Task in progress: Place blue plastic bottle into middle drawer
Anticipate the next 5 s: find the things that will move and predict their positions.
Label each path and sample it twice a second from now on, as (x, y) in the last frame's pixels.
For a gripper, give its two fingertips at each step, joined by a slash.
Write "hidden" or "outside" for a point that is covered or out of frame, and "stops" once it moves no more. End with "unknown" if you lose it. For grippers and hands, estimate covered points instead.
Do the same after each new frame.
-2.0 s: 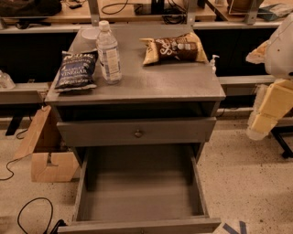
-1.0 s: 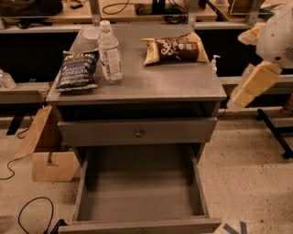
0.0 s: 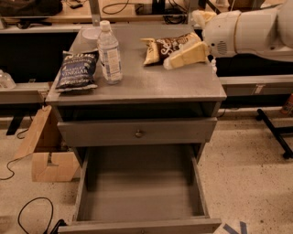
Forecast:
clear plastic water bottle with blue label: (109, 54) (109, 54) (109, 54) (109, 54) (109, 54) (107, 55) (101, 56) (100, 58) (93, 74) (91, 107) (90, 119)
robot gripper with yellow fingers: (166, 65)/(194, 14) (160, 64)/(187, 15) (149, 63)/(175, 18) (127, 61)/(152, 23) (106, 58)/(129, 28) (93, 61)/(111, 39) (85, 62)/(102, 45) (82, 64)/(100, 45) (73, 83)/(94, 60) (69, 116)/(89, 92) (69, 128)/(88, 104)

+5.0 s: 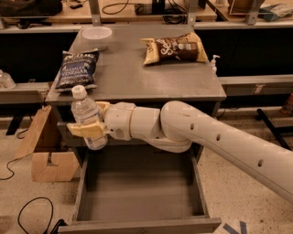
clear plastic water bottle with blue label: (90, 119) (91, 142) (94, 162) (100, 173) (104, 181) (106, 182) (106, 182) (106, 182) (106, 183) (107, 183) (108, 183)
robot gripper with yellow fingers: (69, 128)/(88, 104) (72, 151)/(89, 128) (79, 170)/(93, 148) (86, 180)/(98, 160) (92, 188)/(103, 170) (94, 188)/(104, 170) (94, 188)/(104, 170) (93, 195)/(108, 165) (93, 202)/(111, 160) (94, 202)/(111, 161) (112, 208)/(122, 165)

